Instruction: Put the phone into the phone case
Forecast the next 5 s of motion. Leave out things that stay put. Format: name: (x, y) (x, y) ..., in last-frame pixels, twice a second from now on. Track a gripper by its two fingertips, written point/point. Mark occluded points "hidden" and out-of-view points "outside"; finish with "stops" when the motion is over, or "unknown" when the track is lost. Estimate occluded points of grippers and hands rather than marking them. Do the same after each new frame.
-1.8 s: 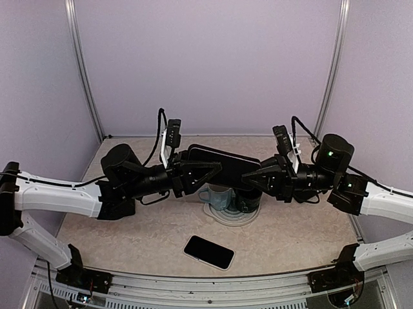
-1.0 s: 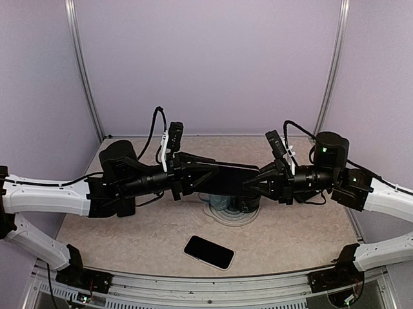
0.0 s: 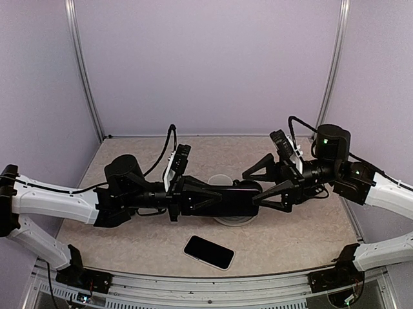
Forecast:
black phone in dark case: (223, 201) (223, 196) (223, 190) (225, 182) (226, 180) (227, 194) (228, 189) (228, 184) (227, 188) (225, 184) (224, 189)
robot's left gripper: (221, 193)/(220, 196) (218, 188)/(217, 192) (218, 184)/(217, 187) (223, 175)/(224, 183) (226, 175)/(226, 178) (226, 188)/(226, 190) (227, 180)/(229, 191) (228, 182)/(230, 195) (227, 190)/(227, 192) (223, 185)/(223, 188) (223, 191)/(224, 194)
robot's right gripper: (254, 200)/(244, 176) (258, 201)/(250, 189) (251, 191)/(250, 190) (254, 180)/(254, 179) (254, 179)/(253, 171) (250, 190)/(249, 187) (251, 186)/(251, 184) (252, 184)/(252, 182) (256, 194)/(250, 175) (253, 194)/(252, 193) (256, 202)/(251, 178)

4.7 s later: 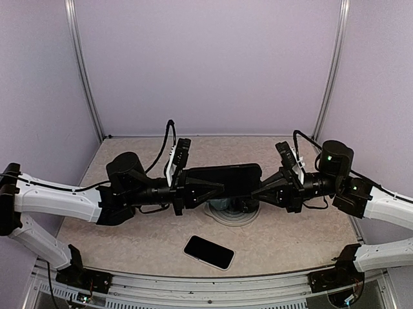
black phone in dark case: (224, 182) (225, 192) (226, 190) (230, 202) (234, 209) (244, 213) (264, 230) (270, 239) (271, 241) stops
robot's left gripper: (223, 185)/(223, 187) (224, 194)/(224, 197) (225, 193)/(226, 195) (230, 206)/(230, 208) (232, 213)/(232, 215) (219, 188)/(225, 206) (210, 178)/(220, 191) (218, 194)/(229, 205) (220, 194)/(231, 205) (218, 191)/(229, 201) (207, 185)/(219, 194)
robot's right gripper: (252, 193)/(252, 192) (253, 196)/(250, 181) (248, 192)/(252, 169) (239, 211)/(235, 195) (233, 209)/(232, 207) (243, 209)/(244, 208) (265, 225)/(266, 225) (269, 235)/(271, 236) (267, 236)/(276, 240) (268, 211)/(277, 212) (260, 237)/(260, 237)

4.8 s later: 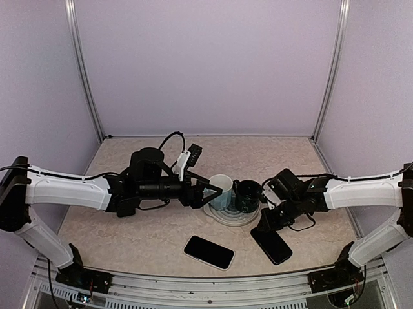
black phone case with camera holes: (307, 191) hidden hidden (307, 191) (307, 191) (308, 193) (293, 169) (249, 135) (175, 196) (165, 221) (166, 227)
robot's left gripper: (209, 183)/(221, 192) (206, 185)/(219, 194) (188, 175)/(203, 182) (135, 158)/(158, 149) (120, 179)/(144, 167) (114, 182)/(138, 170) (111, 194)/(134, 181) (110, 204)/(132, 194) (114, 205)/(137, 198) (116, 202)/(136, 196) (117, 202)/(135, 197)
robot's right gripper: (259, 227)/(259, 227) (256, 237)/(256, 237) (262, 211)/(262, 211) (304, 152)/(320, 156) (316, 176)/(329, 179) (318, 190)/(319, 190) (314, 157)/(314, 157) (249, 119)/(249, 119) (175, 187)/(175, 187) (168, 210)/(170, 210) (167, 224)/(173, 218)

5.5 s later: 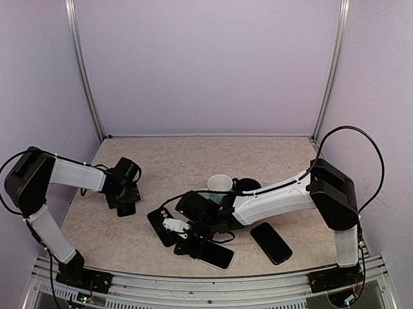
bare black phone: (126, 200) (126, 200) (129, 204) (132, 211) (132, 214) (132, 214) (141, 211) (154, 208) (164, 216) (163, 218) (163, 220)
phone with white rim: (209, 252) (216, 253) (221, 254) stops
robot's left gripper: (117, 202)/(135, 197) (118, 203)/(134, 197) (119, 202)/(136, 196) (125, 213)/(141, 204) (125, 215)/(140, 205) (125, 215)/(139, 204) (121, 212)/(139, 197) (112, 196)/(131, 180) (118, 210)/(135, 199) (122, 219)/(141, 210) (124, 223)/(144, 214)
robot's right gripper: (176, 253)/(176, 253) (201, 234)/(201, 234) (201, 227)/(201, 227) (152, 214)/(160, 210) (142, 216)/(153, 214) (138, 217)/(143, 217) (142, 213)/(143, 213) (163, 206)/(164, 206) (175, 217)/(176, 217) (173, 219)/(173, 219) (172, 218)/(178, 217)

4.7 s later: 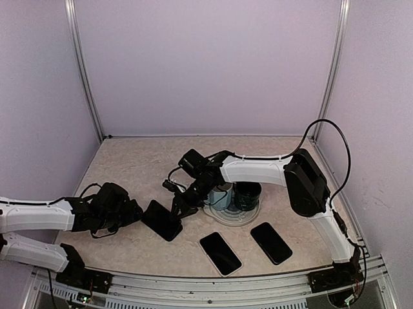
robot's left gripper: (123, 220)/(142, 211) (125, 223)/(143, 214) (131, 222)/(142, 215) (136, 224)/(145, 216) (141, 221)/(150, 212) (138, 225)/(148, 214) (143, 222)/(152, 210) (141, 222)/(148, 211) (144, 221)/(151, 210) (144, 221)/(150, 210) (143, 223)/(147, 212)
robot's right gripper: (172, 219)/(175, 219) (172, 217)/(179, 215) (163, 209)/(171, 205) (159, 211)/(163, 208) (157, 215)/(162, 212) (157, 220)/(168, 212) (156, 222)/(166, 218) (155, 218)/(163, 217) (152, 210)/(159, 209) stops

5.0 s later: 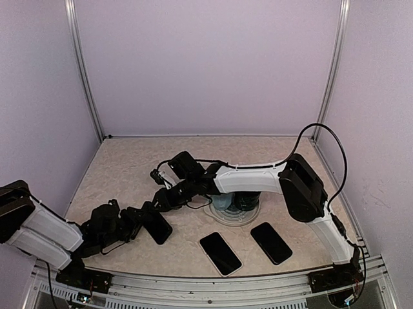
black phone case with camera holes: (156, 224) (157, 227) (161, 226) (170, 234) (182, 245) (189, 251) (190, 252) (190, 252) (195, 249) (196, 245) (192, 242)
bare black phone: (156, 223) (157, 226) (161, 225) (170, 233) (182, 244) (189, 250) (190, 251) (190, 252) (195, 248) (196, 245) (192, 241)
light blue mug: (220, 192) (220, 192) (220, 192) (220, 192) (220, 192) (220, 192) (220, 192) (220, 192) (215, 189) (212, 188) (211, 192)
robot's left gripper: (143, 223)/(147, 212) (144, 224)/(148, 215) (146, 222)/(151, 213) (178, 227)/(180, 220) (185, 233)/(190, 226) (192, 234)/(198, 228) (193, 236)/(200, 230) (190, 237)/(195, 233) (186, 237)/(190, 232) (186, 236)/(190, 231) (188, 231)/(191, 228)
robot's right gripper: (150, 211)/(156, 210) (154, 215)/(158, 215) (157, 214)/(159, 214) (163, 236)/(164, 236) (178, 244)/(181, 243) (189, 240)/(196, 239) (200, 253)/(215, 255) (196, 242)/(210, 248) (190, 231)/(205, 235) (191, 236)/(206, 239) (192, 238)/(202, 241)

